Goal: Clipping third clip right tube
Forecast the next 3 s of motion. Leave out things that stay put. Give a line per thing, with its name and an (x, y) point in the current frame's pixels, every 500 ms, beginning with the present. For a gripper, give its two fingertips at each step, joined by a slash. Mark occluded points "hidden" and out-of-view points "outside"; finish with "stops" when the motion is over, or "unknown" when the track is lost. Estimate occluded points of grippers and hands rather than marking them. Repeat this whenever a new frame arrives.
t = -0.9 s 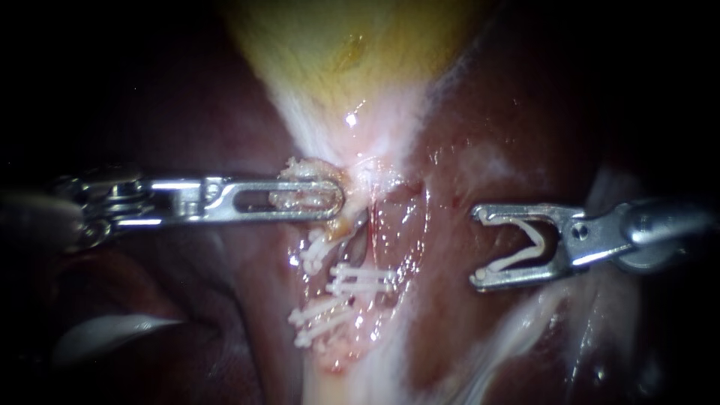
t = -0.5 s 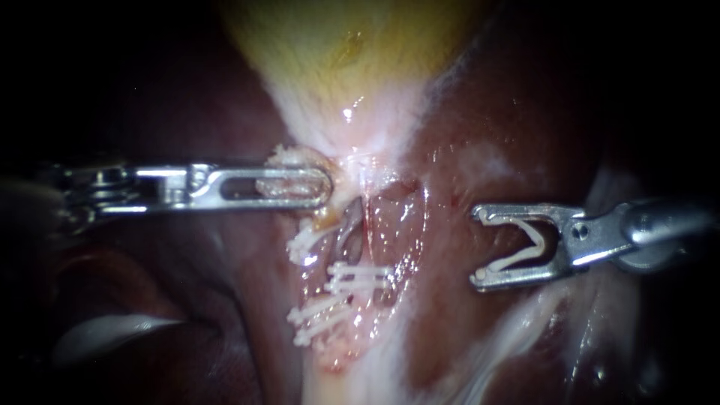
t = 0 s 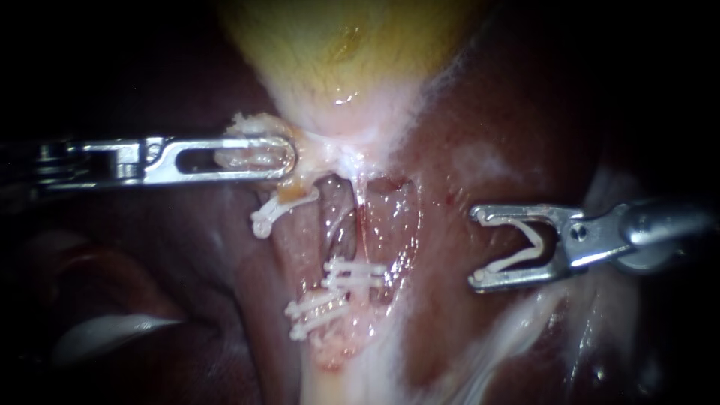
white surgical clip: (510, 247) (460, 236) (420, 231) (380, 226) (362, 225) (361, 220) (361, 207)
right gripper: (470, 213)/(470, 283) (425, 205)/(420, 270) (389, 202)/(381, 260) (352, 199)/(343, 250) (331, 202)/(325, 250) (324, 199)/(323, 245) (319, 195)/(321, 221)

